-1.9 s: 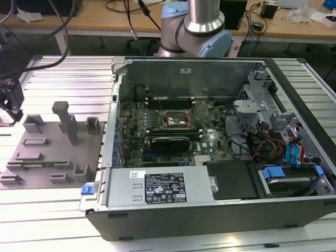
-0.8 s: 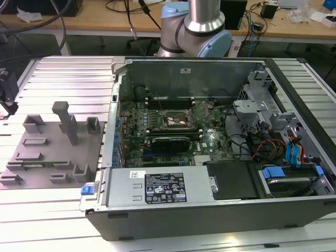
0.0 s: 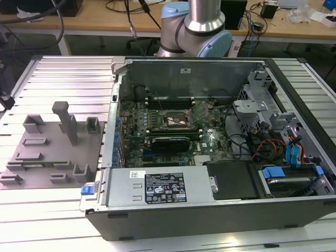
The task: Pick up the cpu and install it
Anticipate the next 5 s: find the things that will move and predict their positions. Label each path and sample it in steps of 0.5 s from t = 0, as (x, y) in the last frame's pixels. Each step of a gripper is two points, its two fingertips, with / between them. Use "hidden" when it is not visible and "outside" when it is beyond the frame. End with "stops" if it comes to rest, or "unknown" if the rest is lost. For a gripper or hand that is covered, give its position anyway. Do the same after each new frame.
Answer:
square silver CPU: (0, 106) hidden hidden hidden hidden hidden hidden hidden hidden (16, 80) (29, 80)
gripper: (10, 107)/outside (8, 105)/outside (5, 101)/outside (1, 95)/outside outside outside outside (5, 82)/outside (21, 82)/outside (35, 82)/(10, 82) (51, 83)/(27, 82)

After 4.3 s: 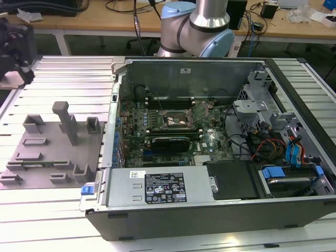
square silver CPU: (10, 80) (24, 80) (37, 80) (51, 80) (59, 80) (66, 80) (73, 80) (80, 80) (87, 80) (93, 80) (99, 80)
gripper: (29, 82)/(4, 82) (46, 82)/(22, 82) (58, 83)/(34, 82) (69, 83)/(45, 82) (77, 83)/(52, 82) (84, 83)/(60, 83) (91, 83)/(66, 83) (97, 83)/(73, 83) (102, 83)/(78, 83) (107, 83)/(83, 82) (114, 83)/(91, 82)

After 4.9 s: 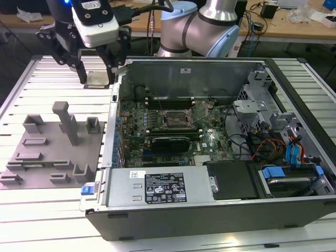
square silver CPU: (97, 80) (106, 80) (114, 80) (122, 80) (131, 80) (139, 80) (148, 80) (153, 80) (165, 80) (180, 80) (189, 80)
gripper: (113, 83)/(89, 82) (119, 83)/(95, 82) (127, 83)/(103, 82) (134, 83)/(110, 82) (143, 83)/(120, 82) (151, 83)/(128, 82) (159, 83)/(136, 82) (165, 83)/(142, 82) (178, 83)/(155, 82) (191, 83)/(169, 82) (204, 83)/(182, 82)

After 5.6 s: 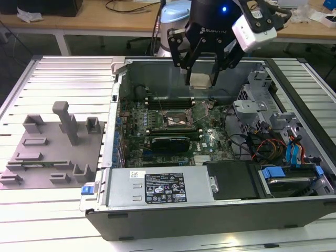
square silver CPU: (200, 81) (199, 84) (199, 86) (198, 88) (197, 89) (196, 91) (195, 93) (194, 94) (193, 94) (192, 94) (190, 94)
gripper: (210, 85)/(188, 84) (210, 86)/(188, 85) (208, 90)/(186, 89) (207, 91)/(186, 91) (207, 92)/(186, 92) (206, 94)/(185, 94) (205, 96)/(185, 95) (204, 97)/(184, 97) (202, 98)/(183, 98) (200, 98)/(181, 98) (198, 97)/(180, 97)

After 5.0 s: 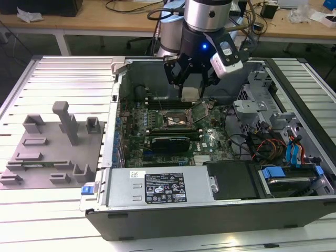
square silver CPU: (190, 94) (187, 97) (184, 100) (182, 102) (181, 104) (181, 105) stops
gripper: (198, 97)/(180, 97) (195, 99)/(178, 99) (191, 101)/(175, 101) (189, 105)/(173, 105) (189, 106)/(173, 106) stops

